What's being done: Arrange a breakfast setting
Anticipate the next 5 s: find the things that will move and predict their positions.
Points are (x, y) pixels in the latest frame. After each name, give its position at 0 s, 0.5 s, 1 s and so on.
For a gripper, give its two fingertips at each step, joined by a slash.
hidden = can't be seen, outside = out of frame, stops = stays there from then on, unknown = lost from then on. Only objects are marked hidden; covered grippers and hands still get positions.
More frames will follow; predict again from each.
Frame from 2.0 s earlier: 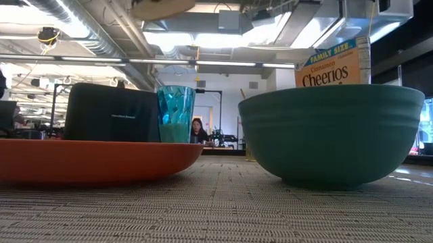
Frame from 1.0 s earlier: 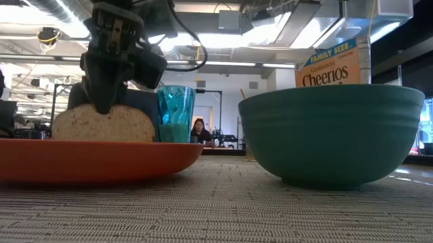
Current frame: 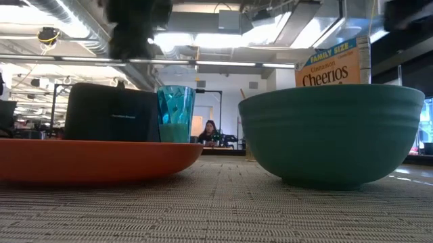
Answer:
robot's left gripper: (152, 58)/(155, 44) (188, 39)/(191, 21) (187, 48)/(193, 18) (184, 46)/(190, 13) (205, 24)/outside outside outside outside outside outside outside
robot's right gripper: outside/(394, 34) outside outside outside outside outside outside outside outside outside outside

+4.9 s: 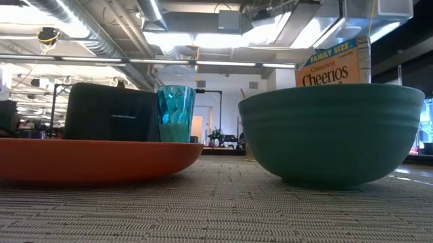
red apple: hidden hidden hidden (165, 28) (130, 79) (116, 103) (107, 117) stops
robot's left gripper: outside outside outside outside (149, 49)/(149, 48) (134, 73)/(133, 71) (128, 84)/(126, 78) (132, 47)/(126, 23) (177, 14)/(182, 1) (179, 66)/(183, 61) (181, 98)/(183, 95)
robot's right gripper: outside outside outside outside outside outside outside outside outside/(288, 14) stops

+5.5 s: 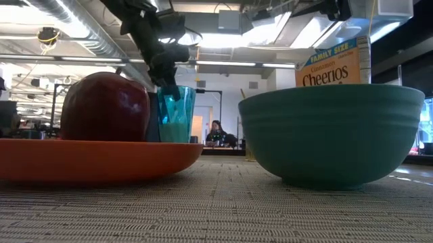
turquoise cup of milk: (175, 121) (177, 99) (166, 111) stops
gold spoon: (252, 123) (252, 123) (252, 123) (252, 123) (252, 123) (252, 123) (251, 123) (247, 111) (241, 79) (231, 12) hidden
robot's left gripper: (179, 100)/(179, 100) (183, 70)/(183, 70) (173, 85)/(173, 85) (174, 85)/(174, 81) (179, 34)/(180, 26) (177, 27)/(179, 21) (177, 28)/(179, 21) (177, 28)/(179, 21) (177, 26)/(180, 19) (181, 23)/(185, 15) outside
robot's right gripper: outside/(290, 22) outside/(297, 32) outside/(296, 33) (257, 50)/(278, 71) (249, 78)/(267, 88) (242, 104)/(255, 109) (240, 105)/(246, 108) (242, 106)/(243, 106) (237, 74)/(237, 74) (230, 11)/(230, 11) outside

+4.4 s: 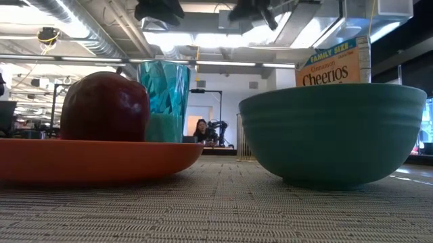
robot's left gripper: (180, 25)/(184, 17) outside outside outside outside outside outside outside outside outside outside
robot's right gripper: (230, 24)/(230, 24) outside outside outside outside outside outside outside outside outside outside

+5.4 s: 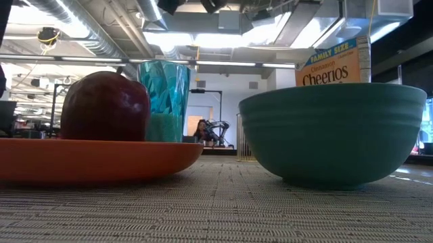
gold spoon: hidden hidden hidden hidden hidden hidden hidden (355, 5) (365, 14) (370, 25) (371, 40)
green bowl: (332, 132) (332, 132) (332, 132) (332, 132) (332, 132) (332, 132) (332, 132) (330, 131) (328, 130) (319, 129) (306, 128)
robot's left gripper: outside outside outside outside outside outside (274, 13)/outside (281, 95)/(287, 76) (268, 118)/(276, 107) (259, 124)/(262, 119) (260, 122)/(260, 122)
robot's right gripper: outside outside outside outside outside outside outside (367, 11)/(368, 13) (368, 22)/(369, 23) (370, 39)/(370, 40) (375, 48)/(376, 49)

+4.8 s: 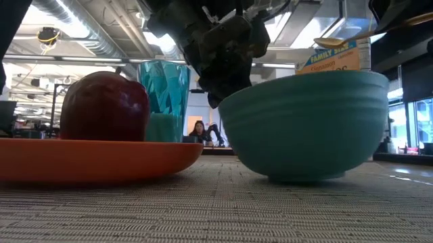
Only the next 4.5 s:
gold spoon: (371, 33) (372, 50) (375, 86) (374, 91) (367, 74) (364, 68) (362, 70) (360, 70) (358, 69) (350, 81)
green bowl: (305, 124) (308, 133) stops
robot's left gripper: (260, 123)/(261, 122) (261, 113)/(262, 111) (259, 95)/(260, 92) (283, 58)/(283, 54) (296, 36)/(296, 31) (307, 59)/(309, 48) (311, 52)/(312, 51) (309, 56)/(311, 50) (304, 63)/(304, 62) (299, 70)/(299, 70)
robot's right gripper: (372, 47)/(373, 48) (377, 65)/(378, 66) (389, 110)/(390, 111) (388, 119)/(389, 120) (372, 101)/(373, 102) (370, 95)/(371, 97) (371, 96)/(372, 98) (369, 97)/(370, 99) (367, 95)/(368, 97) (364, 13)/(374, 45)

